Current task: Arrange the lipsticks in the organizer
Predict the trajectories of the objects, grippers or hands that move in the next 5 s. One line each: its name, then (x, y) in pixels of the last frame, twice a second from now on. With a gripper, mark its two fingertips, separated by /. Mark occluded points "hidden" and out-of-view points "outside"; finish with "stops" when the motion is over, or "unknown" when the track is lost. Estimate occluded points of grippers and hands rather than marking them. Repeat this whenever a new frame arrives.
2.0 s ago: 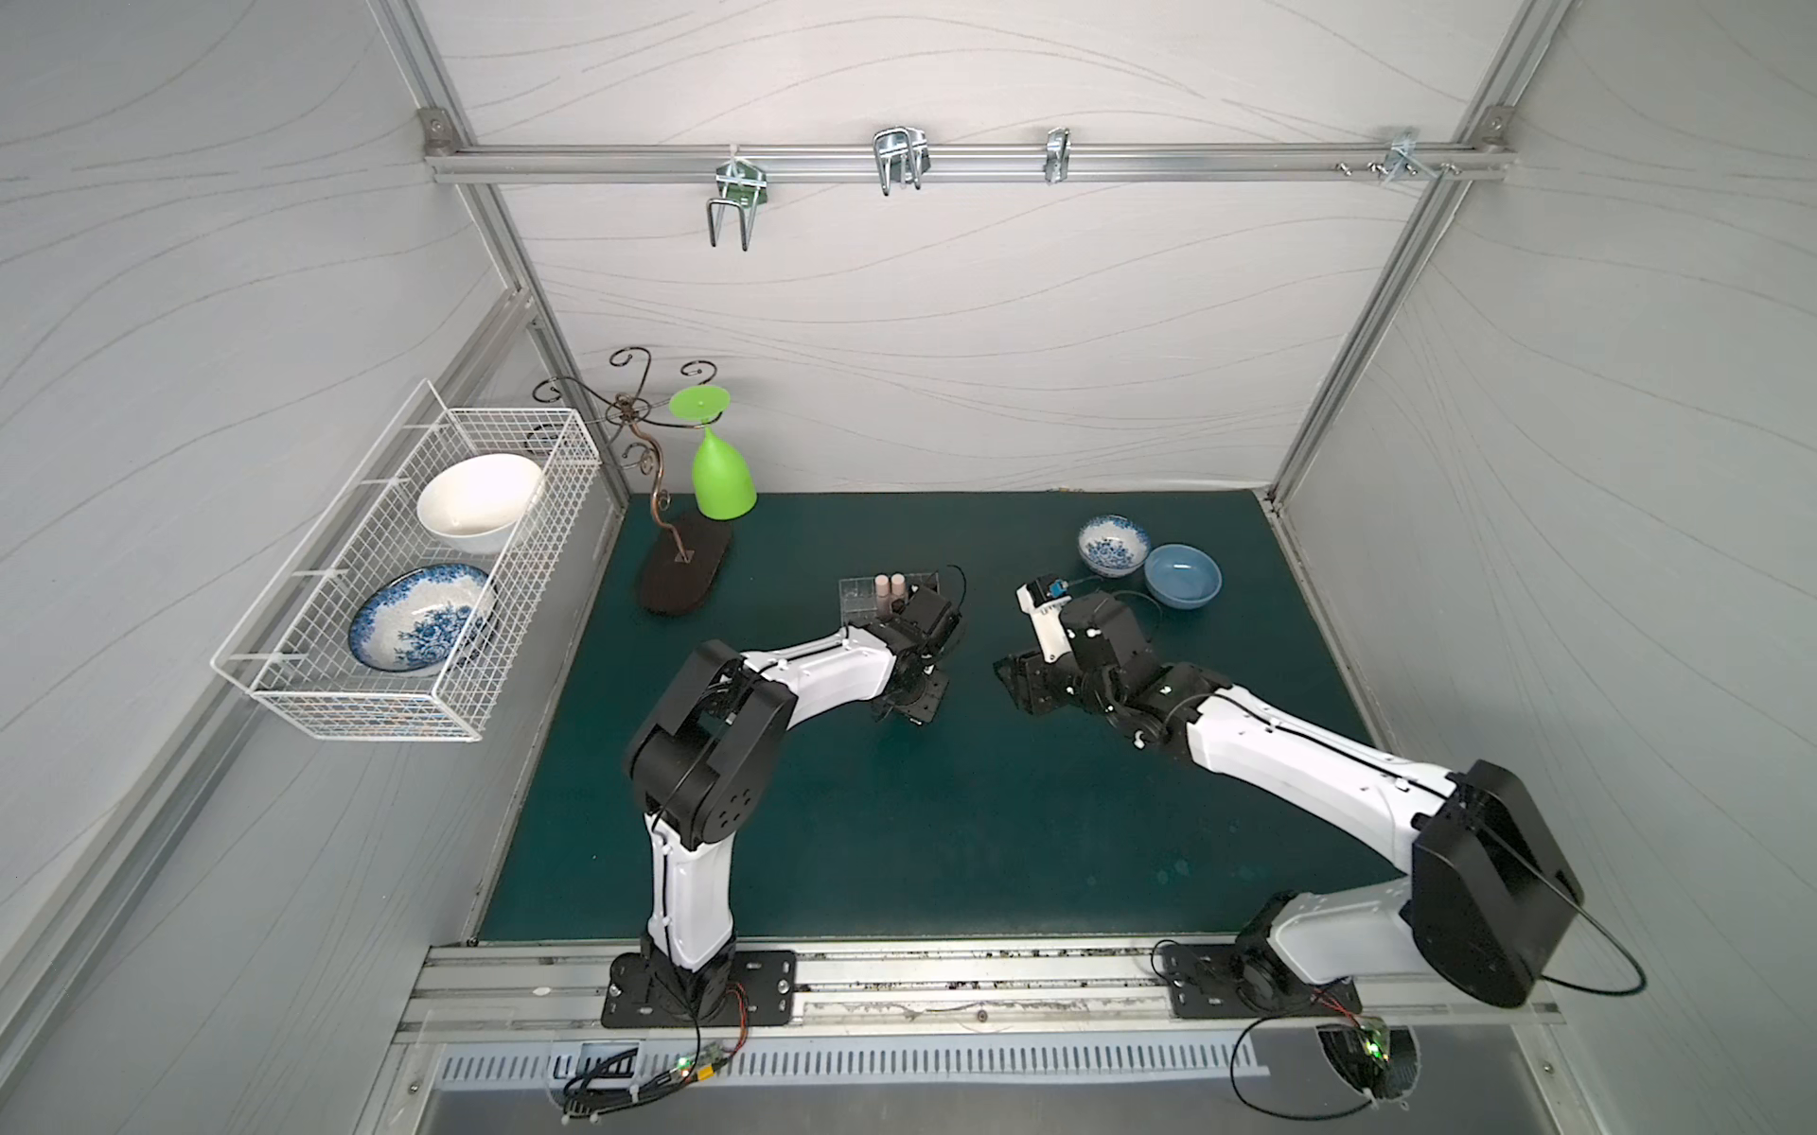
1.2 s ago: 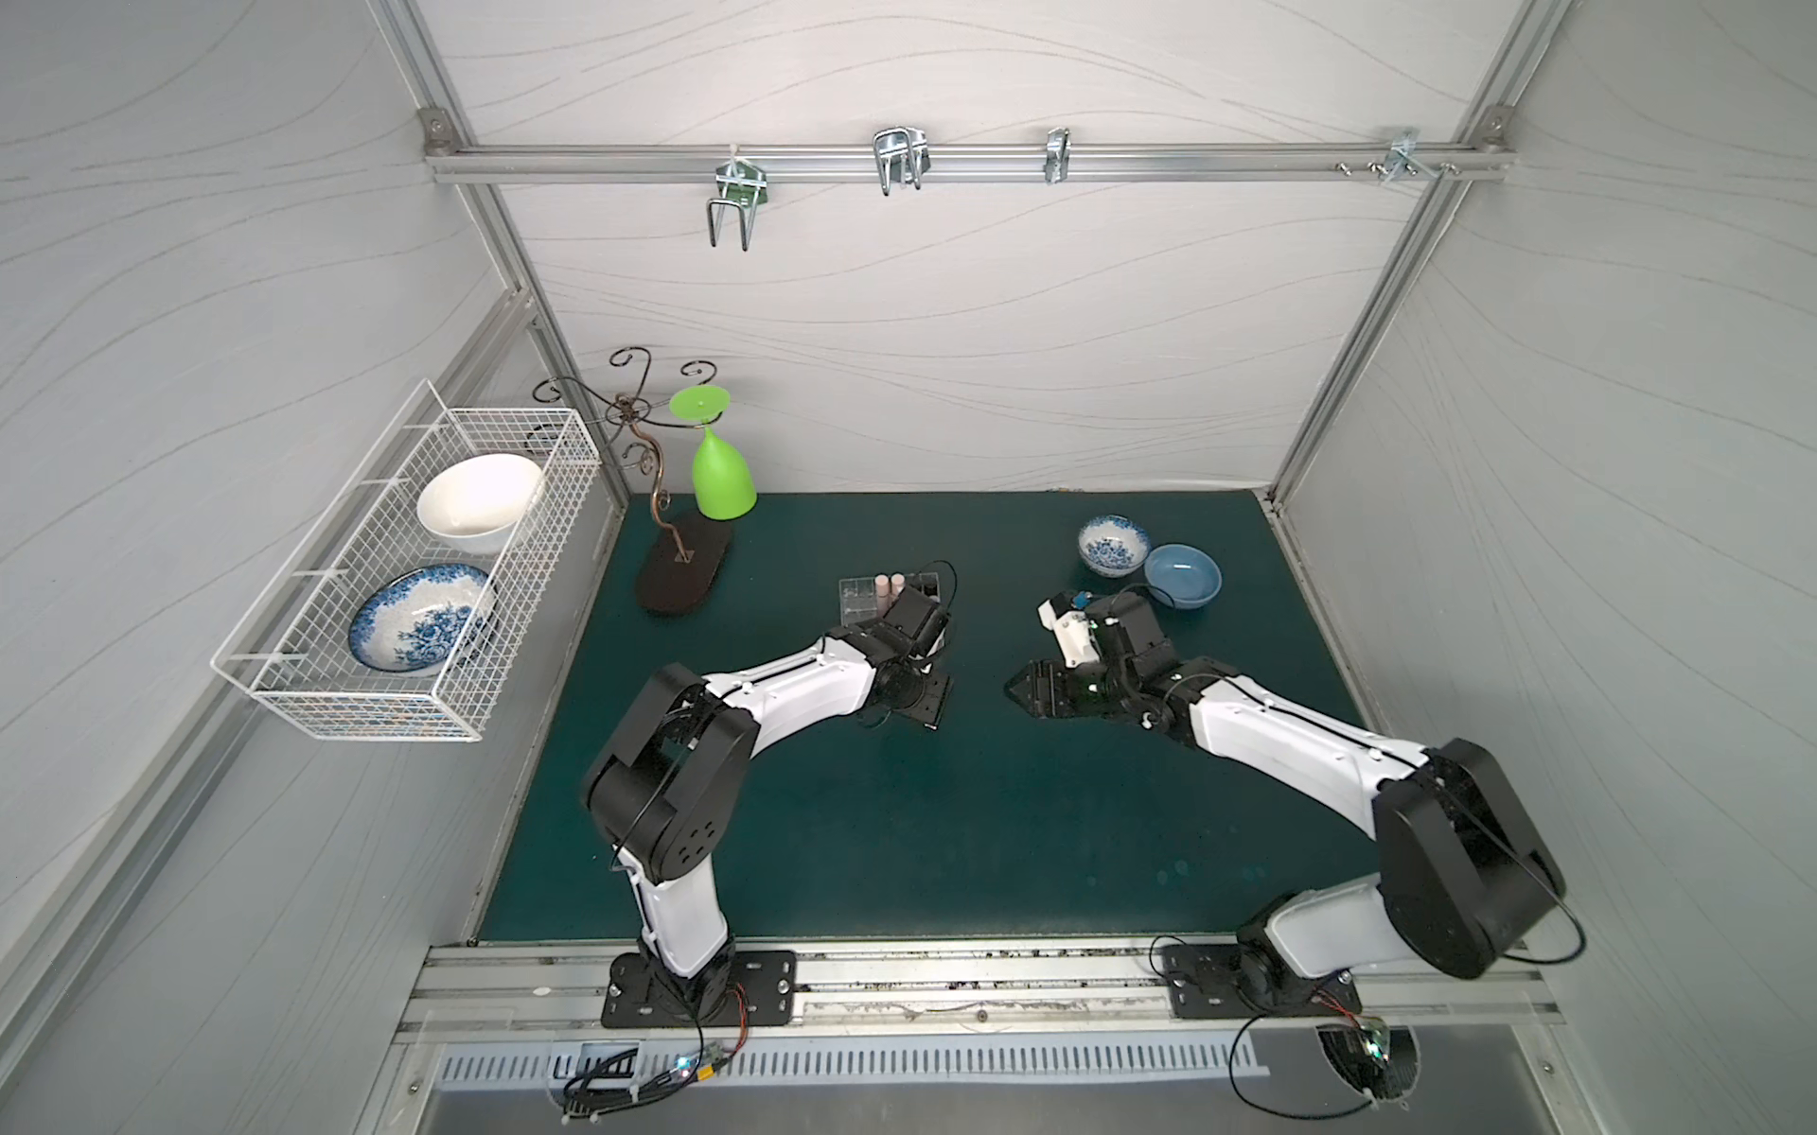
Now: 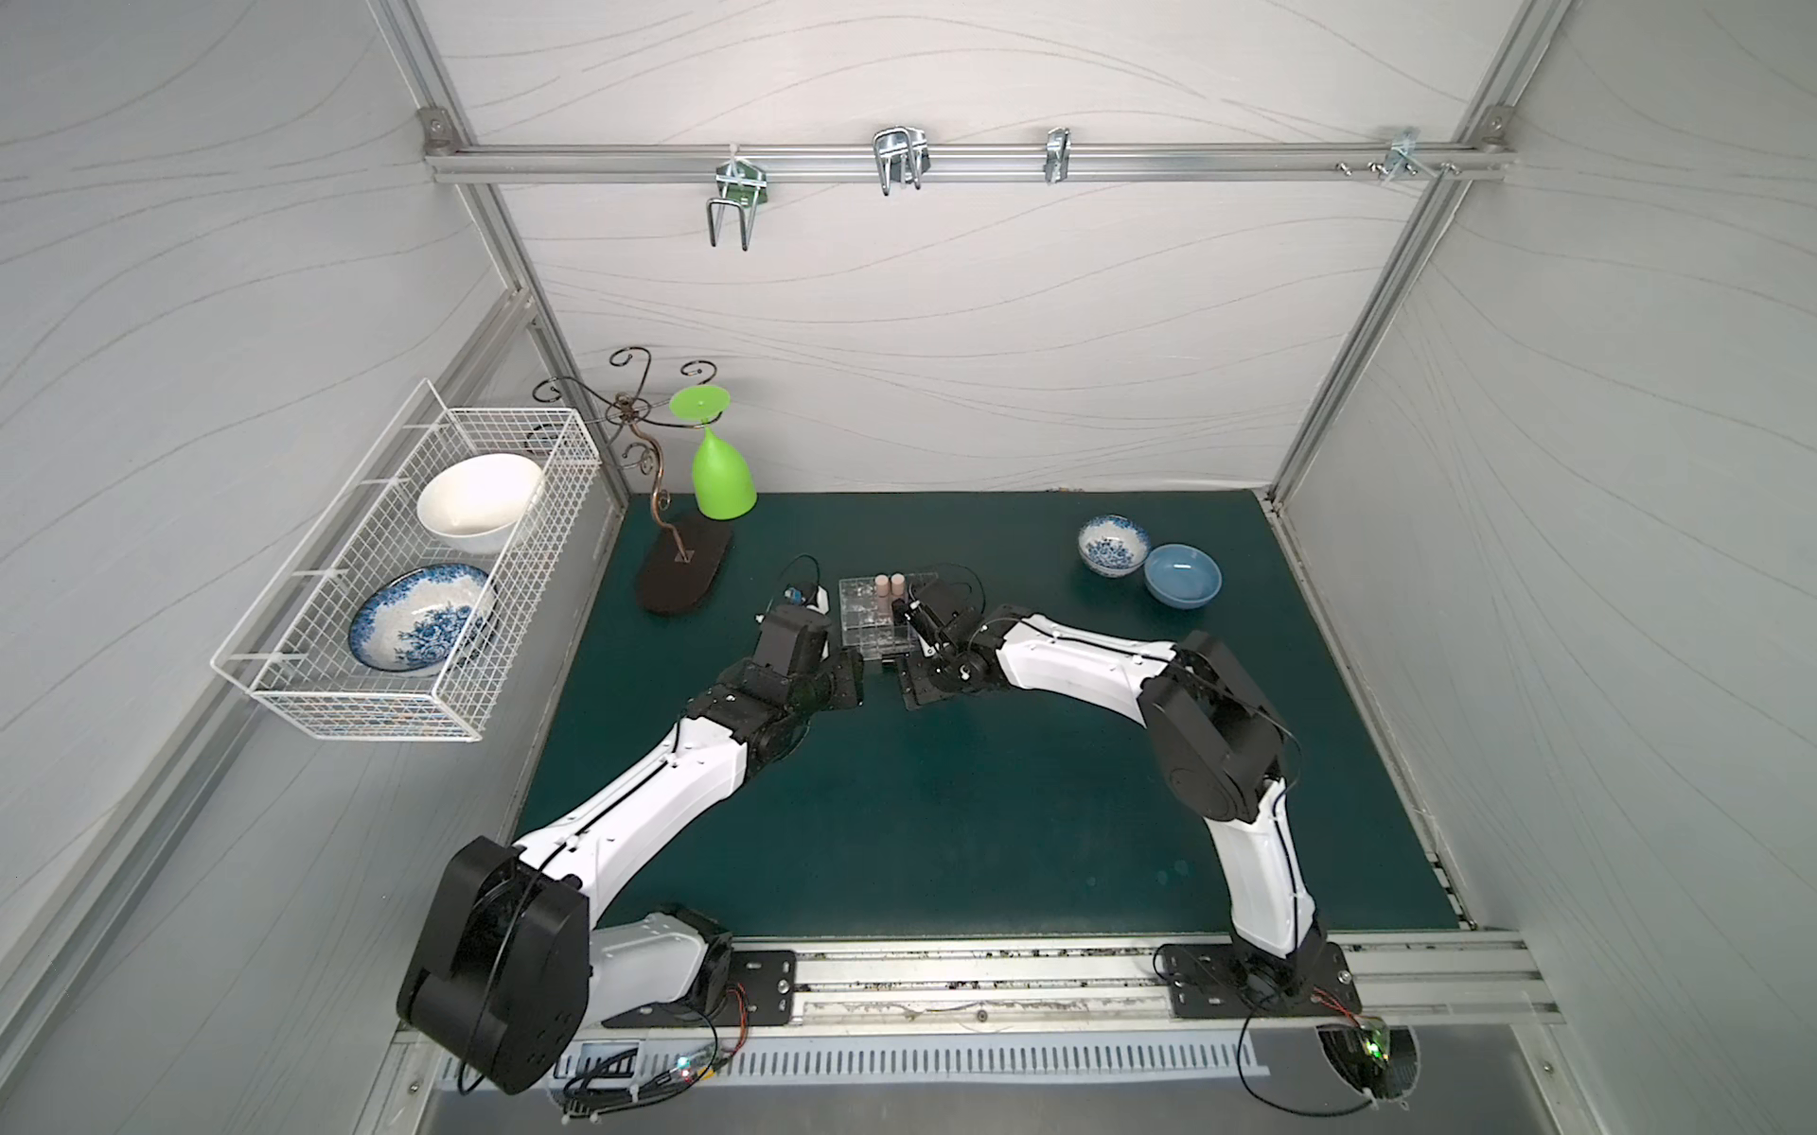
black lipstick with silver band: hidden hidden hidden hidden hidden hidden hidden (994, 658) (989, 698) stops
left gripper: (860, 695)/(857, 667) (863, 698)/(860, 670) (864, 698)/(861, 670) (865, 698)/(862, 670) (866, 698)/(863, 670) (868, 698)/(865, 670) (876, 693)/(871, 665) (927, 675)/(921, 652) (959, 650)/(953, 635) (985, 670)/(980, 660) (986, 675)/(983, 669)
right gripper: (900, 681)/(911, 709) (891, 672)/(900, 701) (904, 676)/(913, 702) (916, 680)/(926, 703) (928, 684)/(940, 704) (945, 692)/(953, 708) (958, 698)/(964, 712) (984, 666)/(990, 680) (986, 703)/(991, 712) stops

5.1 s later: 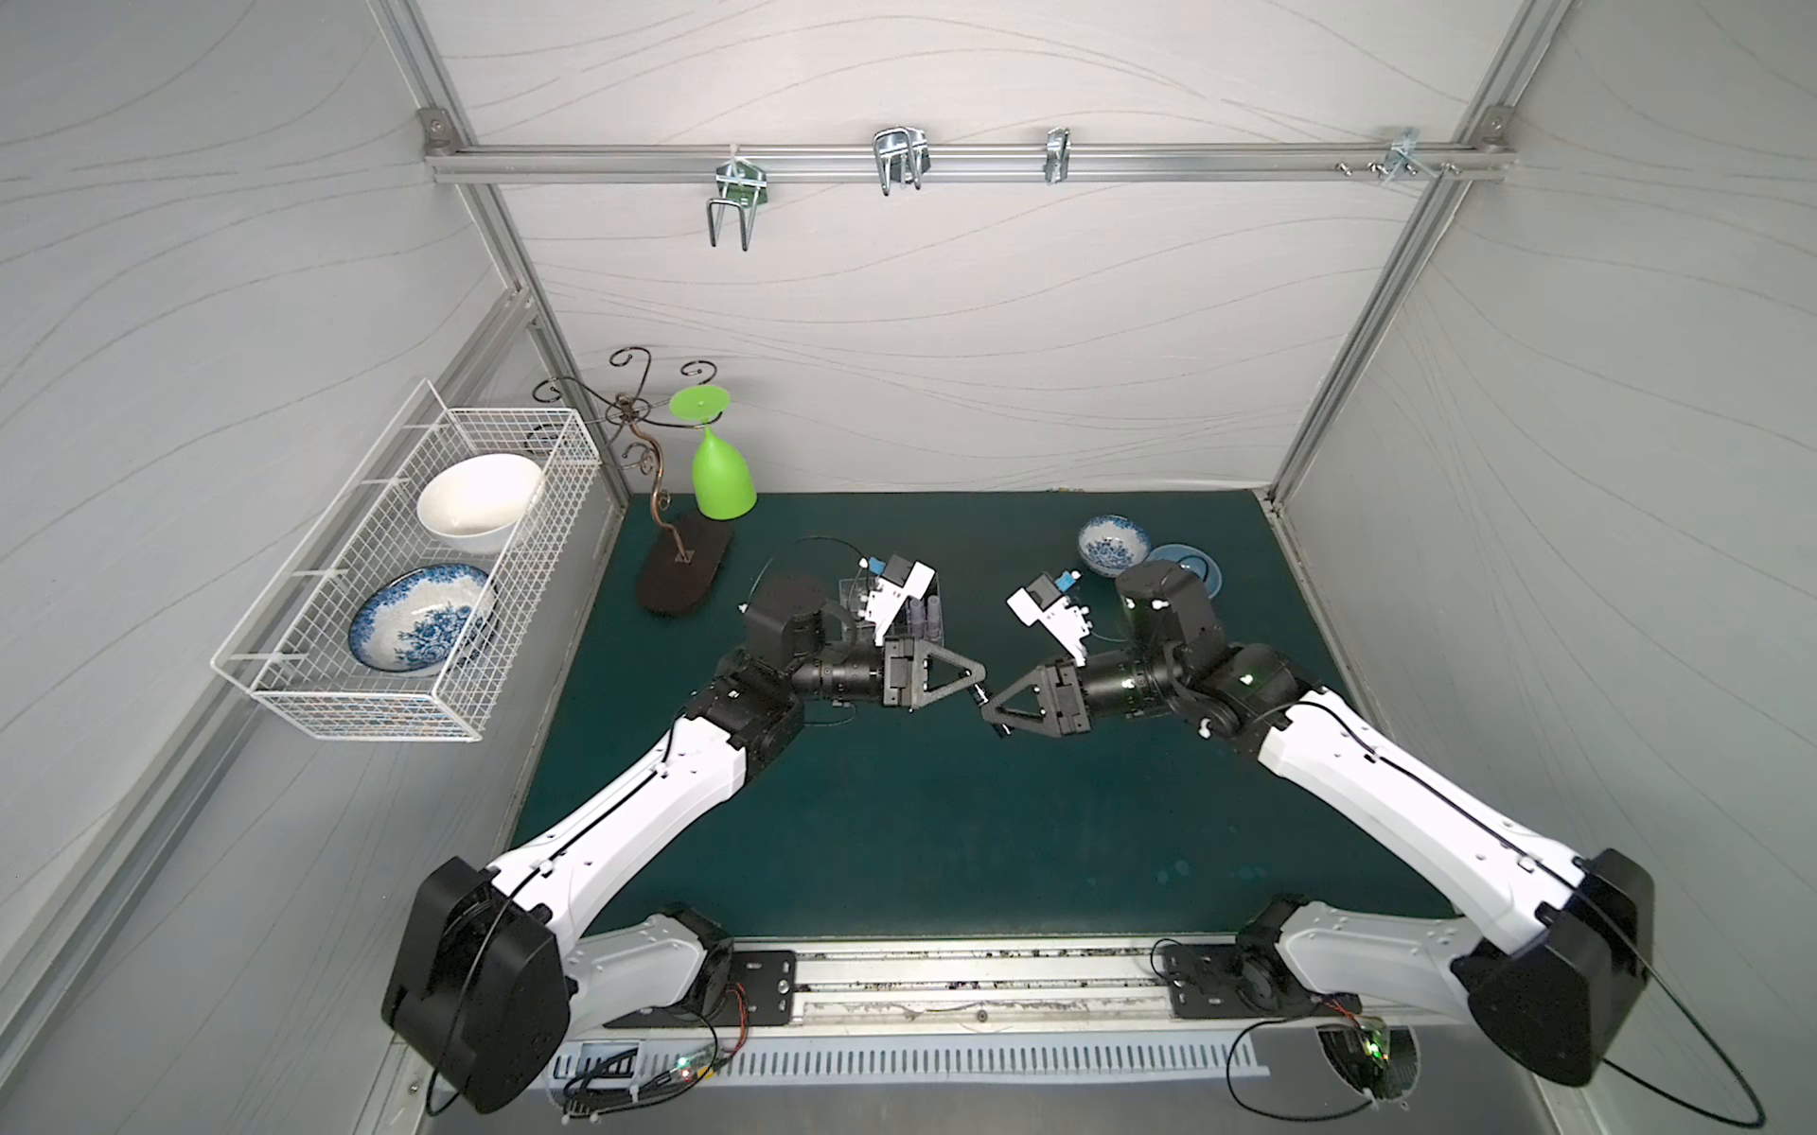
left gripper: (985, 675)/(982, 670) (941, 662)/(938, 654) (897, 649)/(895, 638) (898, 632)/(891, 627) (899, 631)/(891, 627) (900, 630)/(891, 627) (901, 630)/(891, 627) (905, 633)/(888, 624) (907, 642)/(890, 631) (927, 675)/(910, 664) (947, 708)/(930, 697)

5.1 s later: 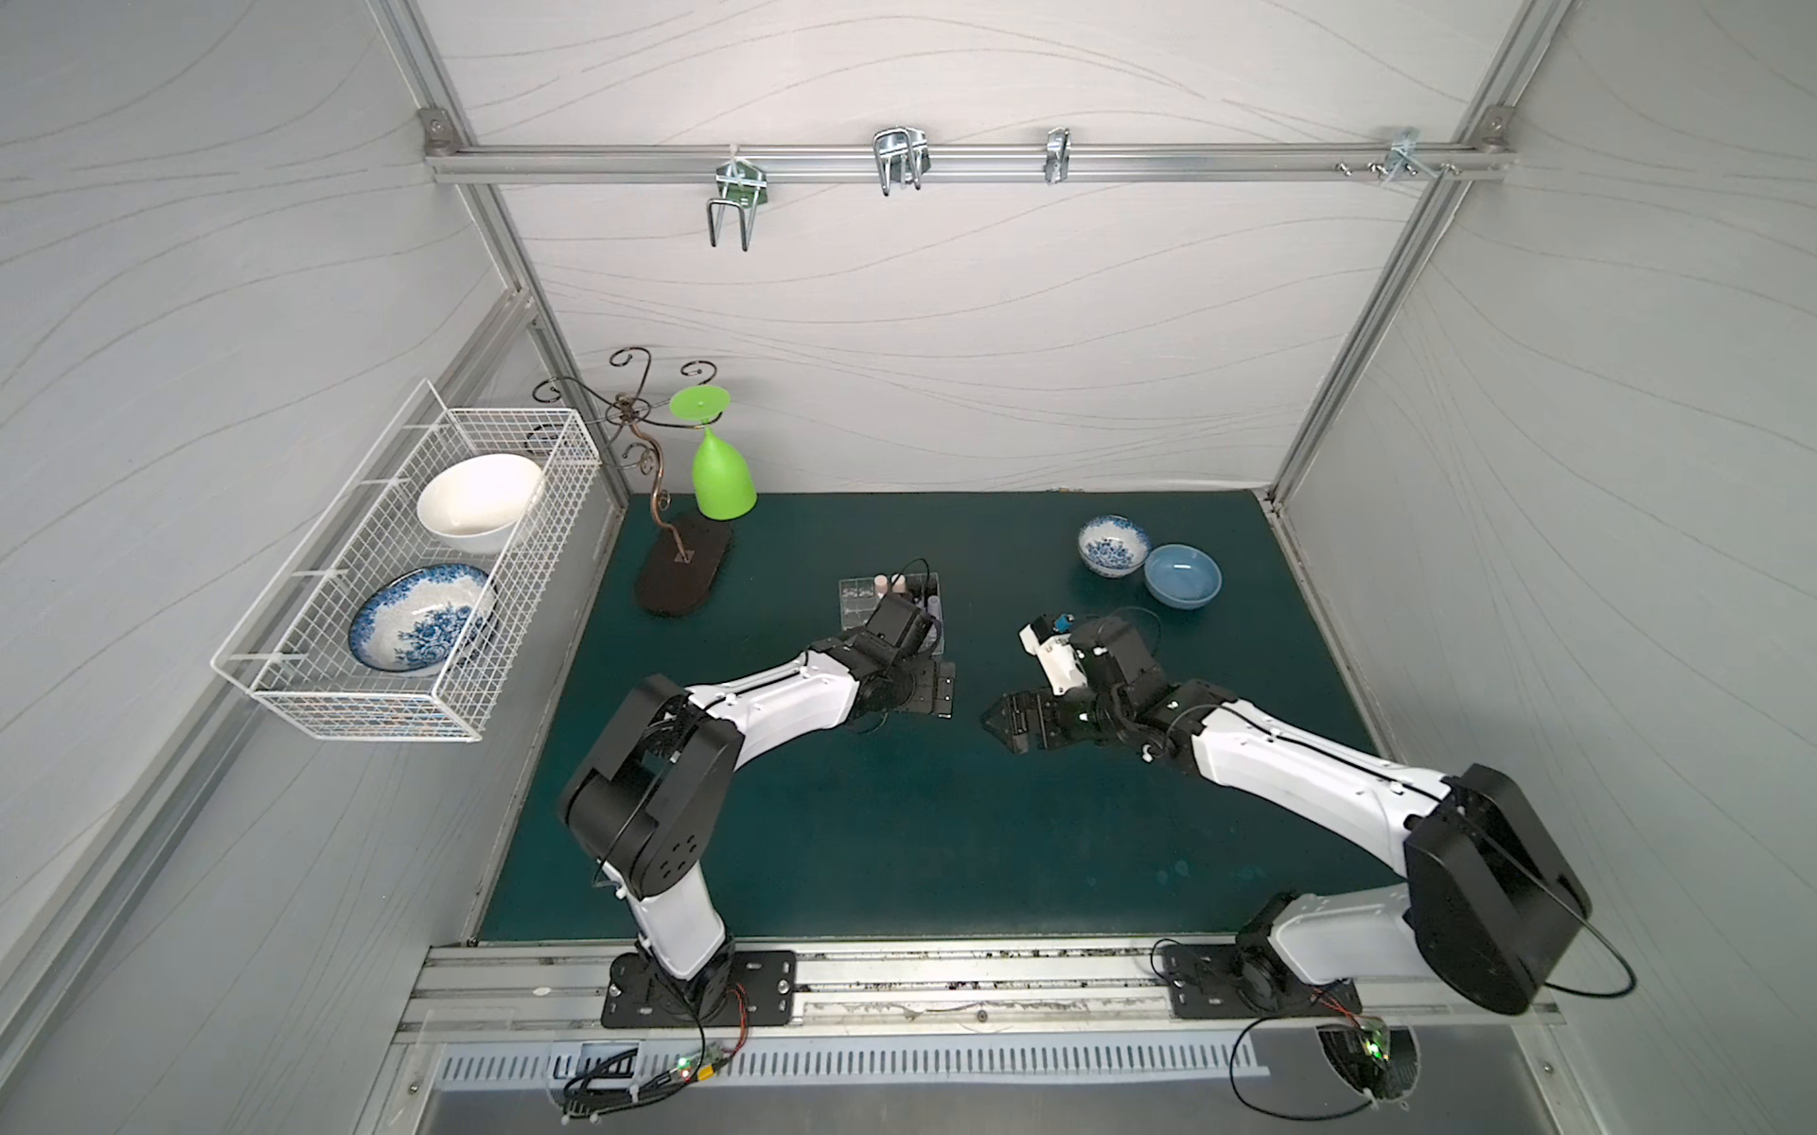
left gripper: (951, 715)/(934, 704) (949, 709)/(912, 702) (948, 701)/(905, 696) (953, 700)/(923, 692) (975, 713)/(960, 701) (944, 695)/(929, 683) (885, 681)/(872, 663) (843, 684)/(835, 658) stops
right gripper: (980, 718)/(999, 741) (977, 718)/(997, 741) (977, 718)/(996, 741) (977, 718)/(996, 741) (985, 714)/(1003, 739) (991, 712)/(1008, 738) (960, 698)/(974, 723) (917, 675)/(926, 701) (921, 685)/(929, 708) (925, 696)/(932, 715) (932, 704)/(938, 720)

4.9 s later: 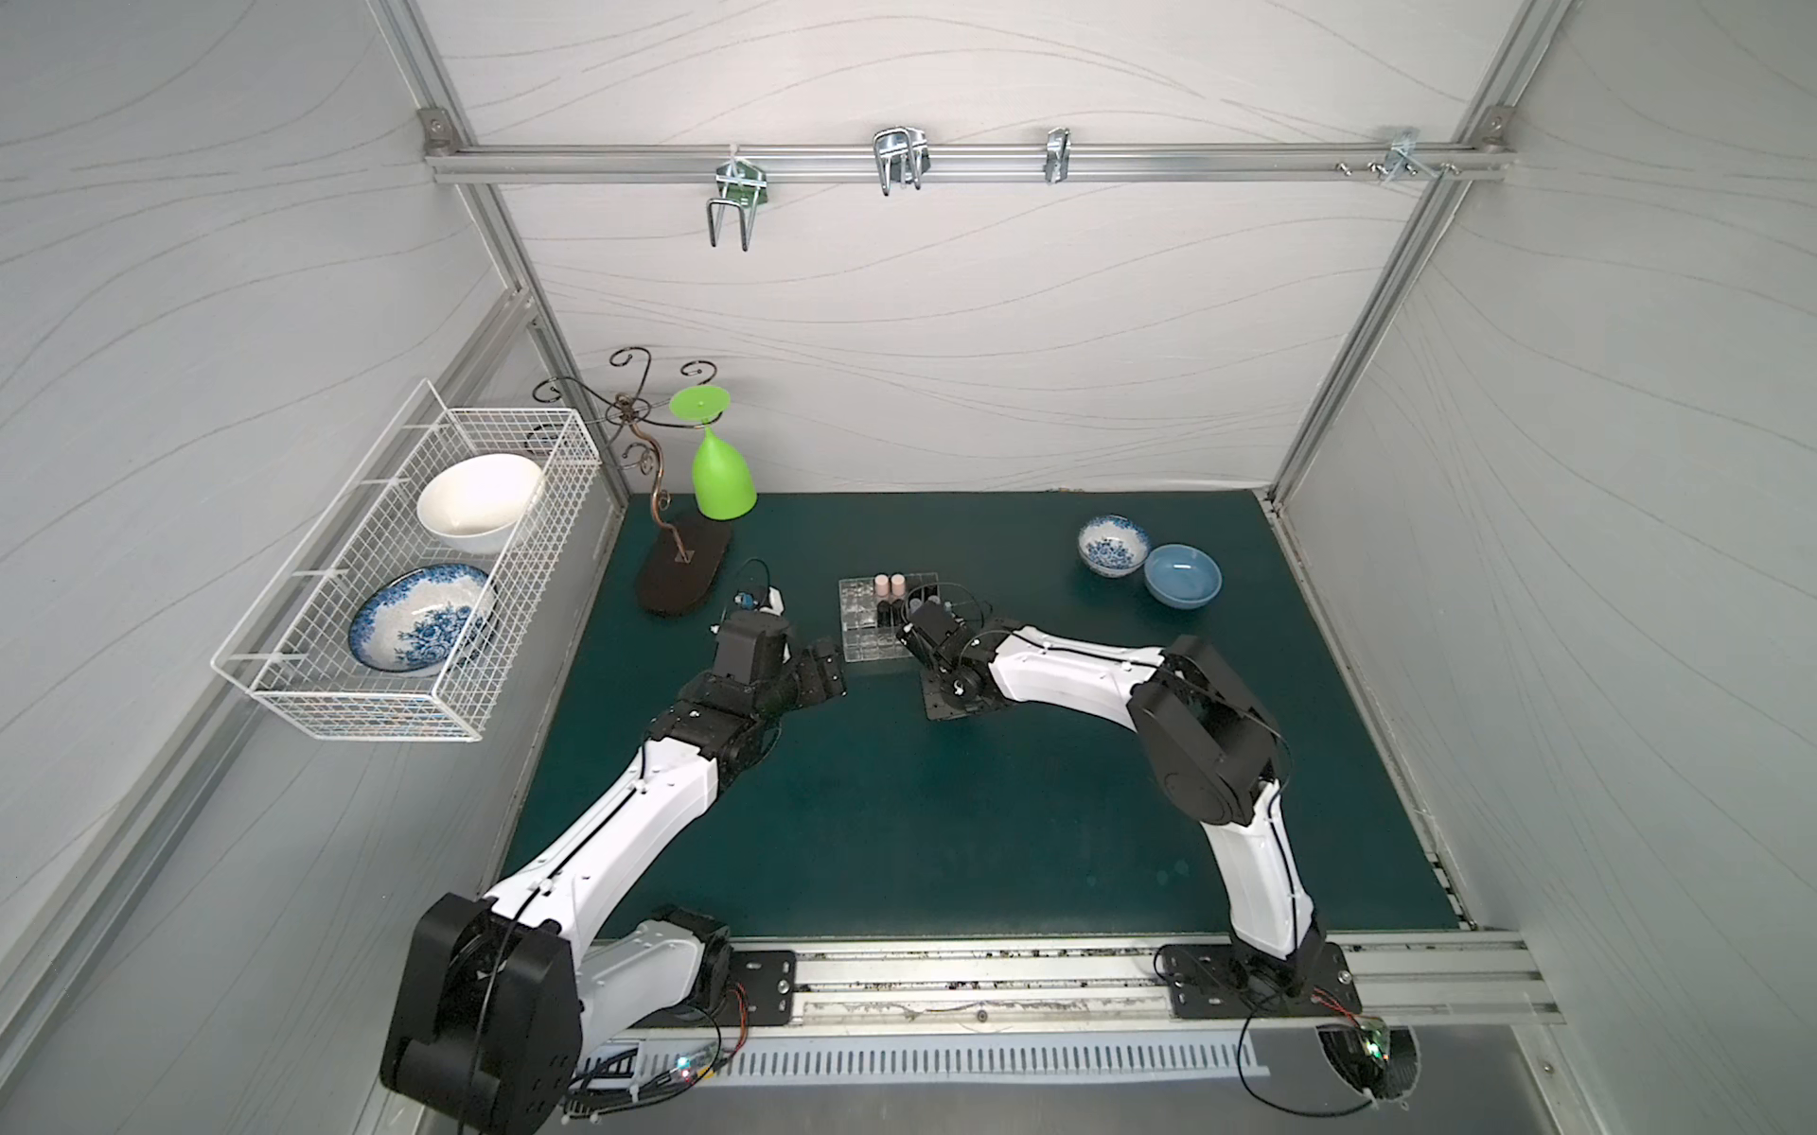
black lipstick: hidden hidden (968, 692) (967, 692) (965, 692) (982, 735) (977, 721) (971, 692) (985, 698) (985, 709) hidden
left gripper: (846, 690)/(840, 661) (853, 682)/(850, 654) (860, 675)/(859, 647) (881, 671)/(883, 646) (911, 670)/(917, 650) (937, 655)/(931, 641) (937, 661)/(934, 647) (926, 667)/(926, 653) (926, 667)/(928, 653) (920, 675)/(923, 658) (915, 678)/(918, 661)
right gripper: (928, 704)/(934, 721) (945, 704)/(952, 718) (961, 704)/(970, 716) (966, 704)/(975, 715) (962, 704)/(971, 715) (960, 704)/(968, 712) (974, 698)/(982, 709) (962, 672)/(977, 681) (988, 681)/(1002, 690) (977, 707)/(1002, 738) (965, 702)/(993, 731)

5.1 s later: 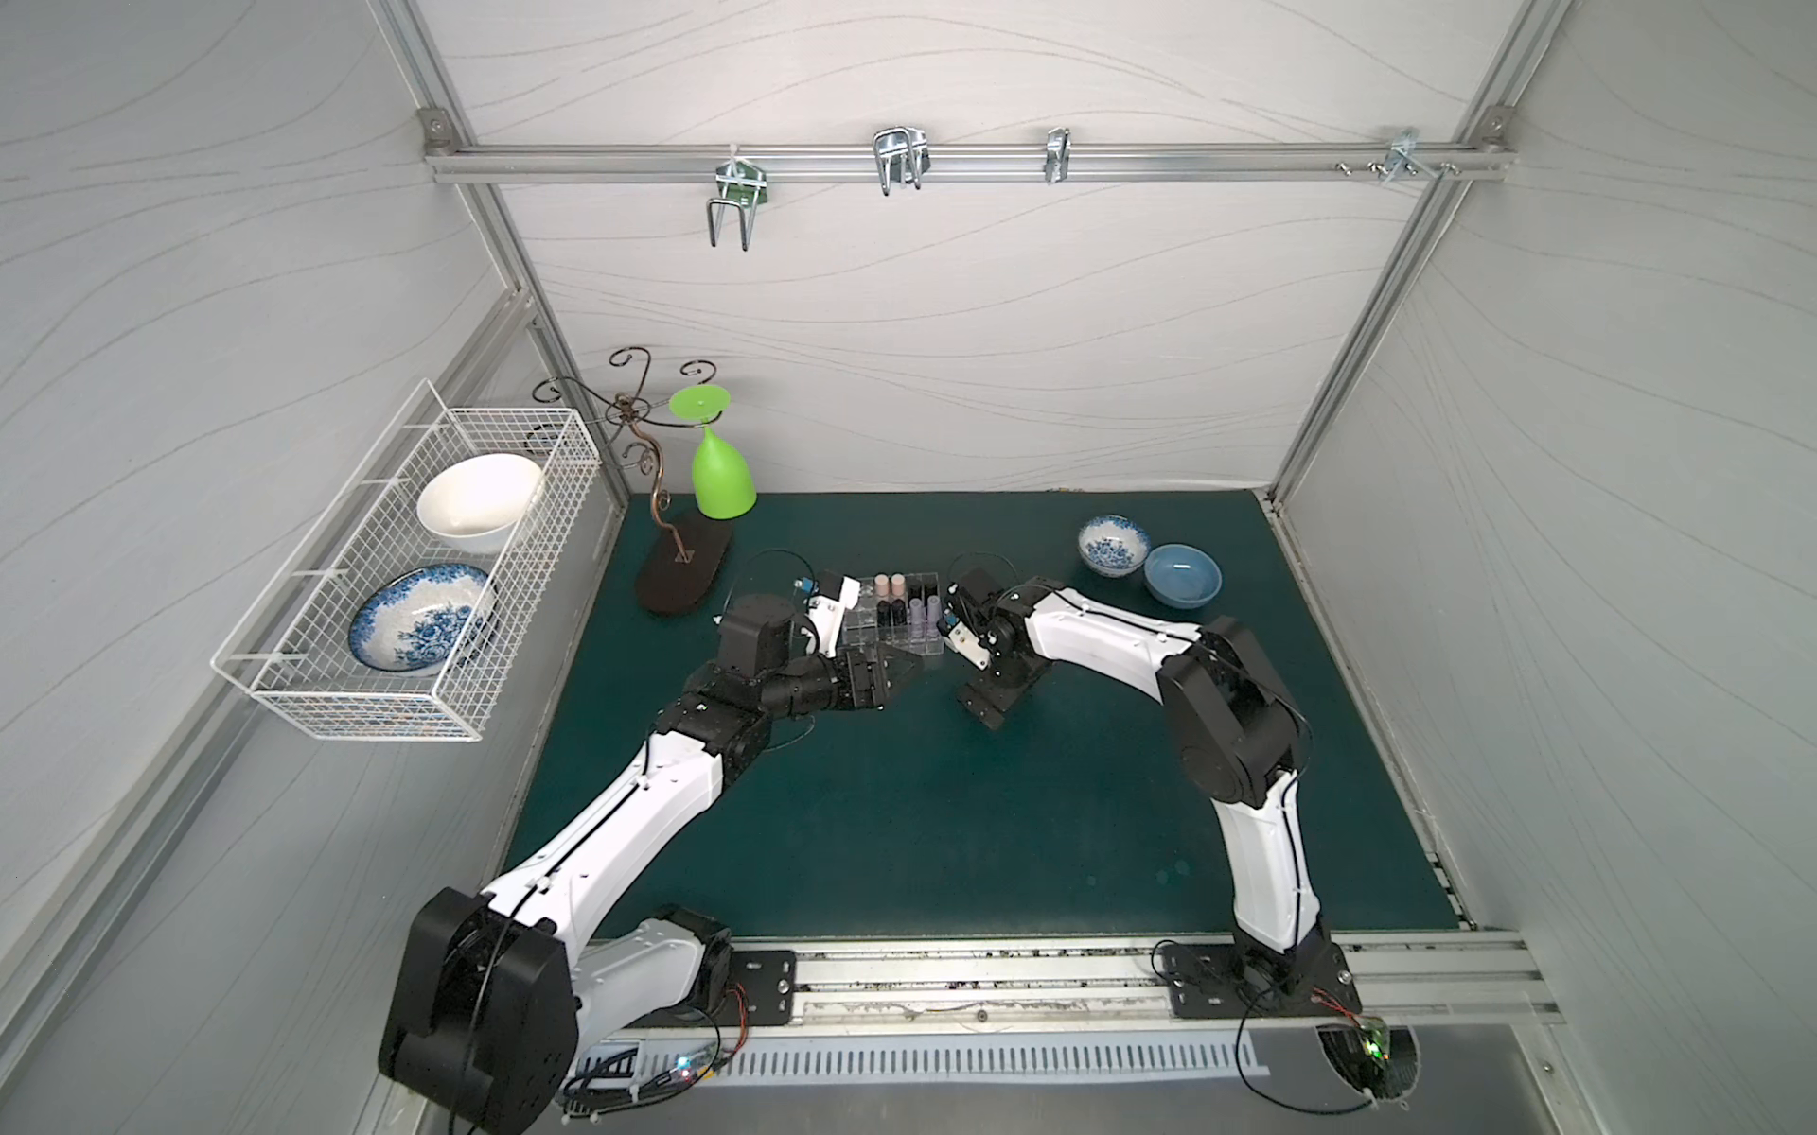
black lipstick: hidden hidden hidden hidden hidden (964, 669) (954, 682) (954, 684) (927, 682) hidden hidden
left gripper: (914, 678)/(917, 661) (914, 678)/(917, 661) (914, 675)/(920, 658) (917, 672)/(920, 655) (925, 664)/(927, 650) (940, 655)/(936, 641) (948, 659)/(942, 646) (954, 667)/(948, 658) (928, 667)/(923, 657) (884, 658)/(878, 649) (871, 640)/(863, 633)
right gripper: (962, 701)/(991, 729) (951, 681)/(980, 704) (980, 707)/(994, 718) (980, 698)/(991, 707) (981, 692)/(991, 705) (969, 682)/(978, 695) (962, 693)/(971, 705) (962, 695)/(971, 707) (968, 701)/(985, 722) (989, 705)/(1012, 729) (996, 701)/(1019, 728)

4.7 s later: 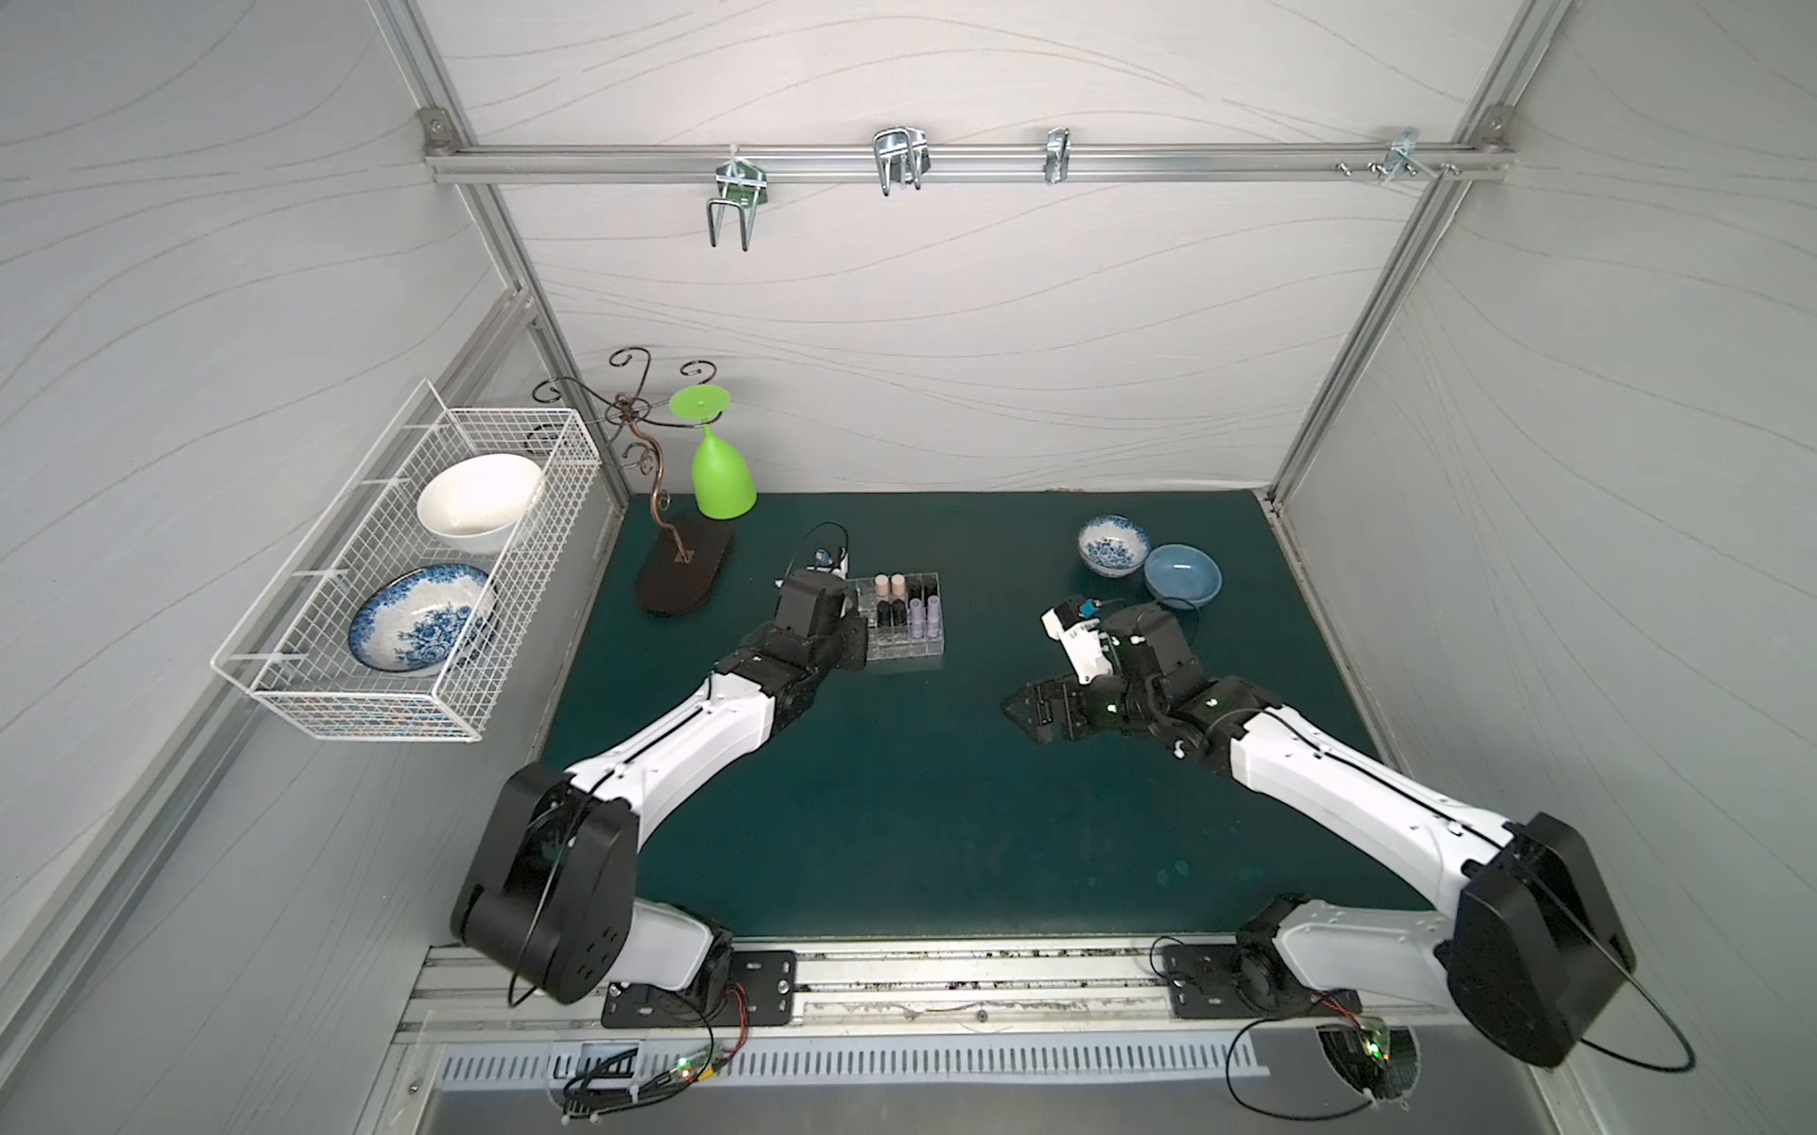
left gripper: (866, 653)/(860, 644) (874, 631)/(866, 625) (878, 626)/(869, 621) (880, 624)/(872, 619) (880, 624)/(872, 619) (881, 628)/(870, 621) (883, 632)/(863, 620) (870, 641)/(847, 627) (815, 684)/(742, 682) (774, 699)/(670, 708) (762, 672)/(663, 684)
right gripper: (999, 704)/(1022, 729) (994, 698)/(1017, 727) (992, 696)/(1015, 725) (991, 695)/(1014, 724) (991, 695)/(1014, 724) (990, 695)/(1014, 724) (992, 692)/(1018, 722) (1015, 679)/(1040, 715) (1096, 680)/(1161, 691) (1145, 679)/(1238, 673) (1137, 664)/(1234, 658)

